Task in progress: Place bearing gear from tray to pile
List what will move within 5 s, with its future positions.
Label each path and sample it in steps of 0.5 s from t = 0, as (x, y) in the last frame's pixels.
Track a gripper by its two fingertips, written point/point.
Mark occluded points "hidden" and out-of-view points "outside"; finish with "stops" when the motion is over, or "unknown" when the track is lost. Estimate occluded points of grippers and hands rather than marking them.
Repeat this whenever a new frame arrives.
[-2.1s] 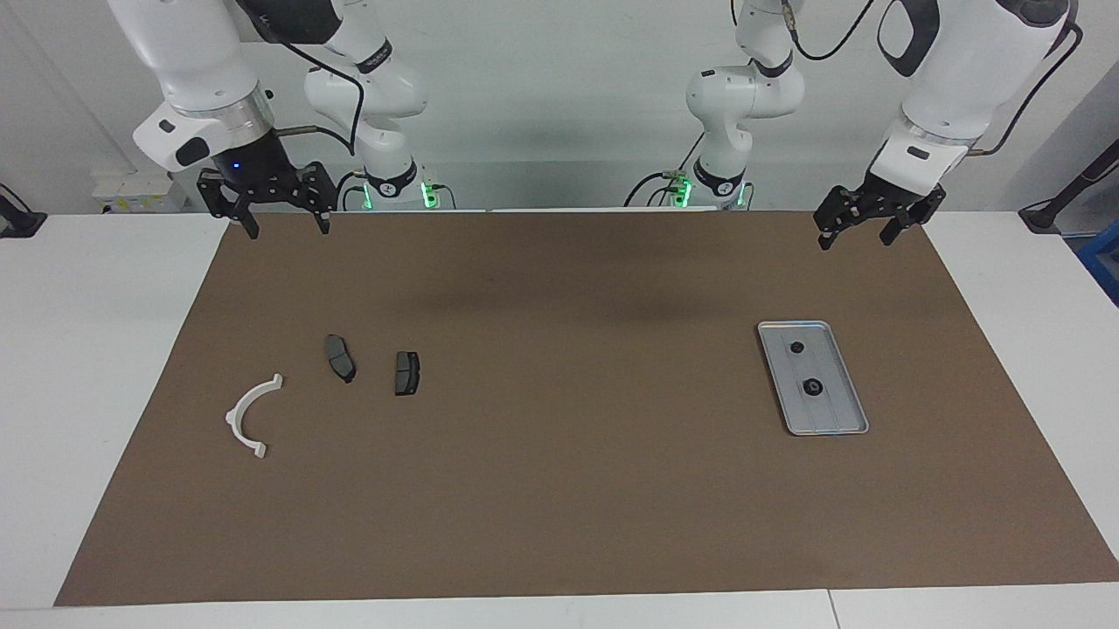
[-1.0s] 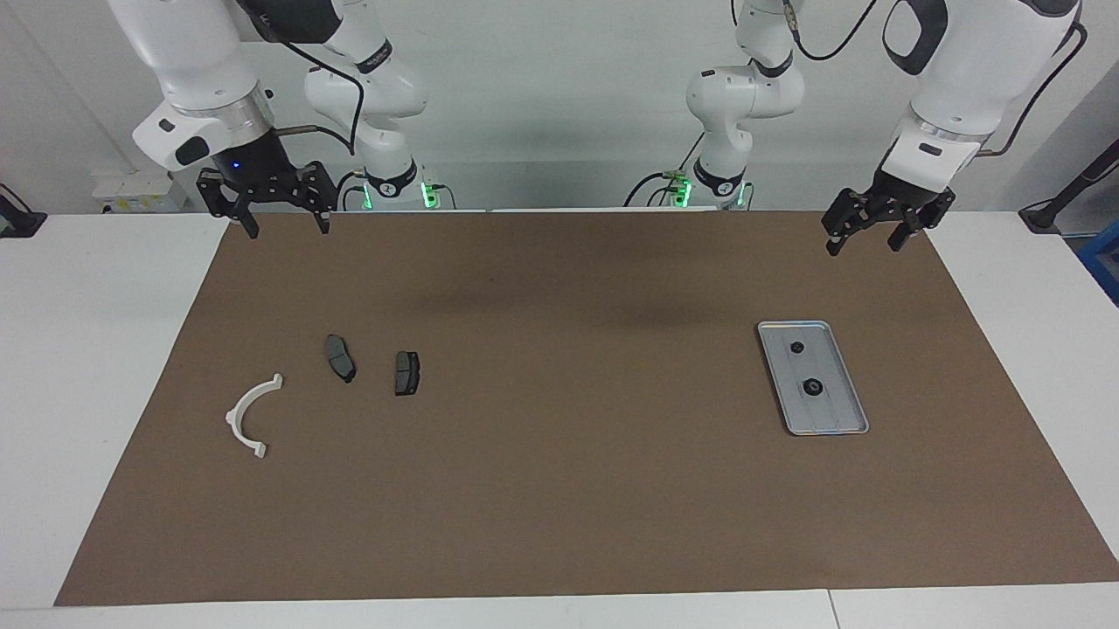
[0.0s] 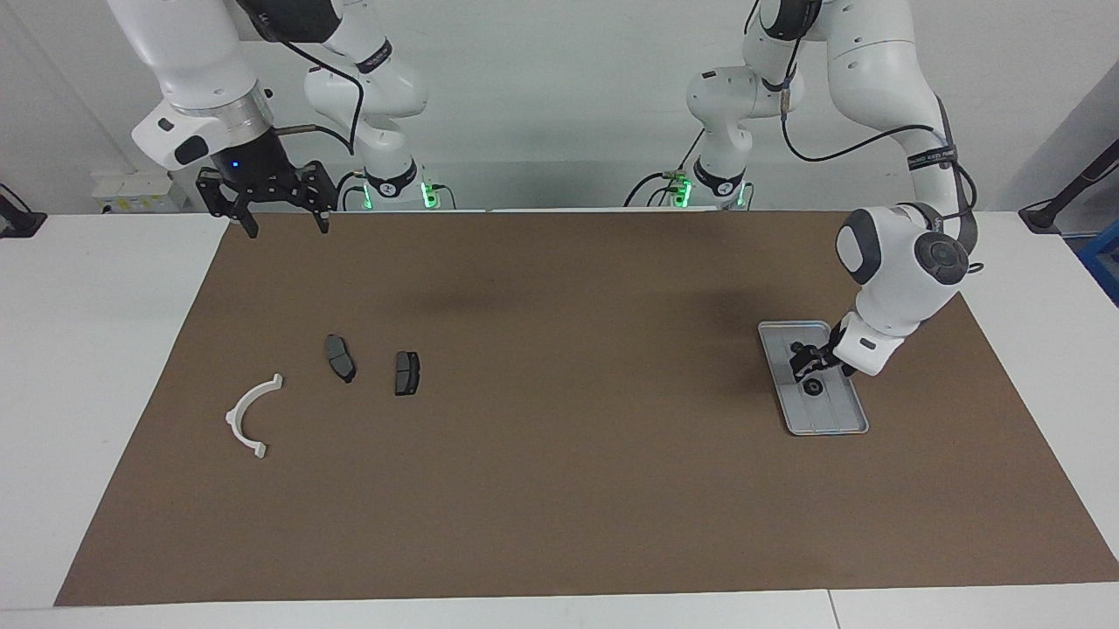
larger black bearing gear: (813, 386) (813, 386) (813, 386) (810, 387) (798, 391) (695, 384) (616, 379) stops
robot's left gripper: (804, 378)/(848, 371) (794, 380)/(837, 374) (795, 385)/(830, 380) (800, 387)/(826, 383) (799, 391)/(816, 388) (654, 390)/(670, 385) (609, 382)/(624, 378) (610, 384)/(633, 376) (678, 360)/(723, 351) (759, 348)/(801, 346) (786, 347)/(818, 346)
robot's right gripper: (256, 233)/(322, 229) (256, 232)/(321, 228) (258, 232)/(323, 228) (258, 231)/(324, 227) (260, 231)/(326, 227) (260, 232)/(326, 227) (260, 232)/(325, 227) (263, 233)/(328, 228) (328, 247)/(390, 246) (482, 292)/(534, 299) (551, 334)/(598, 348)

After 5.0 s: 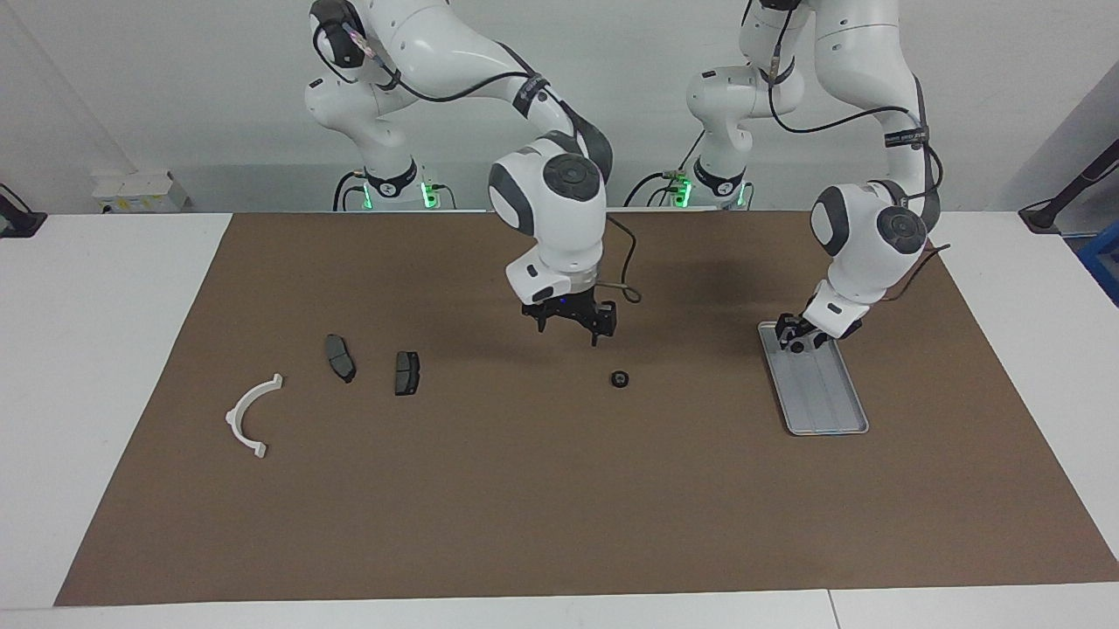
larger black bearing gear: (619, 379) (619, 379) (619, 379) (619, 379) (619, 379) (619, 379) (619, 379) (574, 372) (460, 355) (400, 387) (359, 435)
smaller black bearing gear: (797, 348) (797, 348) (797, 348) (797, 348) (804, 345) (812, 341) (815, 340) (799, 342) (758, 347) (705, 355) (646, 365)
robot's left gripper: (786, 347)/(819, 346) (786, 349)/(812, 348) (787, 350)/(809, 348) (792, 350)/(803, 349) (805, 346)/(817, 346) (816, 342)/(828, 341) (816, 342)/(828, 341) (814, 343)/(825, 342) (774, 347)/(786, 346) (640, 364)/(652, 362) (611, 375)/(622, 373)
robot's right gripper: (543, 330)/(592, 343) (590, 362)/(637, 377) (601, 367)/(647, 380) (598, 370)/(644, 382) (598, 371)/(643, 381) (605, 375)/(635, 381) (611, 377)/(628, 381) (600, 373)/(617, 377) (441, 347)/(464, 346) (319, 418)/(341, 415) (324, 452)/(344, 449)

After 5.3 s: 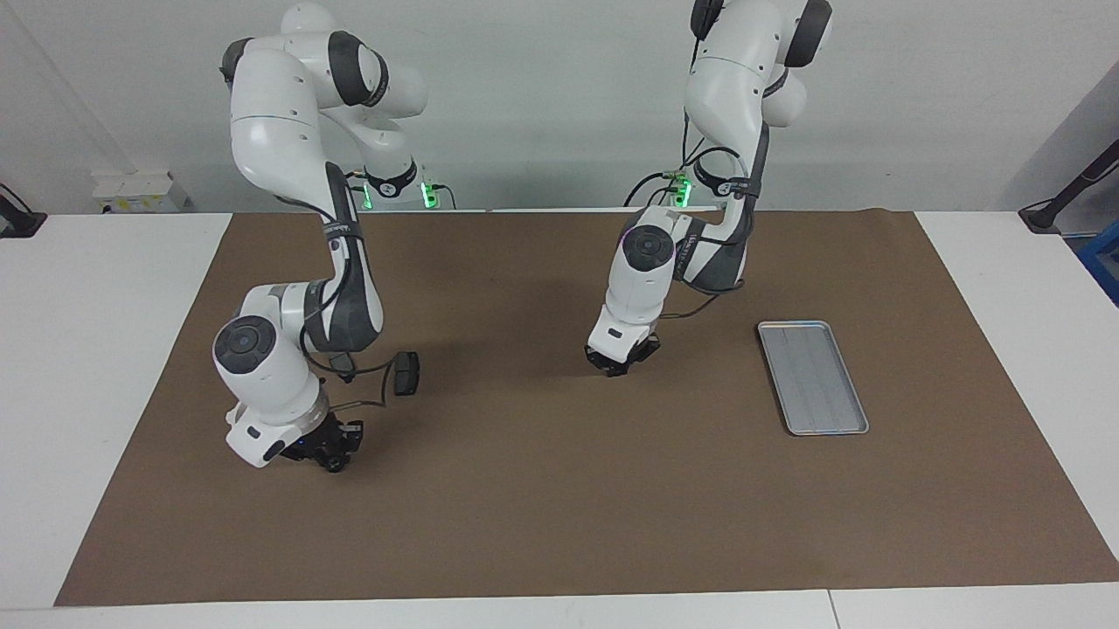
smaller black bearing gear: (612, 370) (615, 370) (615, 370) (615, 370) (615, 370) (615, 370) (615, 370) (615, 370) (607, 370) (541, 384) (432, 424)
robot's left gripper: (612, 375)/(623, 373) (633, 381)/(670, 370) (786, 310)/(834, 298) (818, 280)/(865, 267) (835, 269)/(882, 255) (837, 255)/(887, 245) stops
robot's right gripper: (325, 462)/(344, 459) (321, 453)/(352, 448) (424, 358)/(480, 362) (557, 316)/(605, 330) (585, 349)/(630, 362) (590, 358)/(634, 370) (595, 365)/(630, 374) (602, 370)/(626, 376) (608, 372)/(620, 376) (520, 383)/(534, 385) (423, 436)/(437, 435)

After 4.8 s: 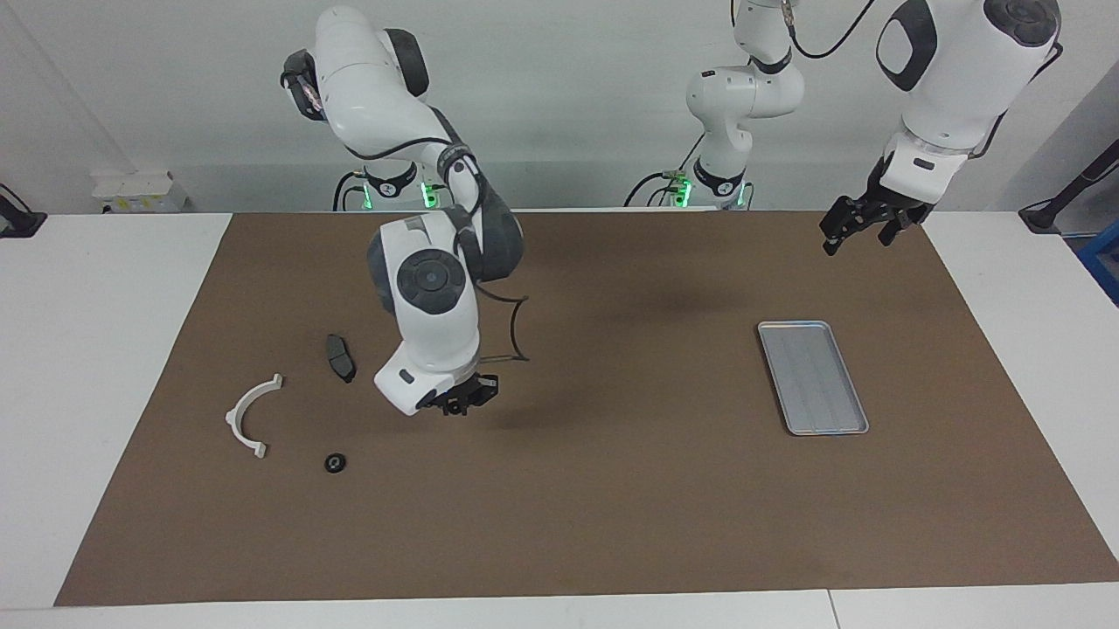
smaller black bearing gear: (453, 409) (397, 450) (384, 454) stops
robot's right gripper: (446, 412)/(460, 412) (389, 456)/(403, 453) (378, 457)/(394, 454) (360, 455)/(413, 445) (355, 455)/(408, 445) (332, 441)/(388, 433) (305, 372)/(365, 361) (268, 232)/(332, 224) (265, 218)/(328, 212) (249, 225)/(316, 220) (252, 225)/(318, 220)

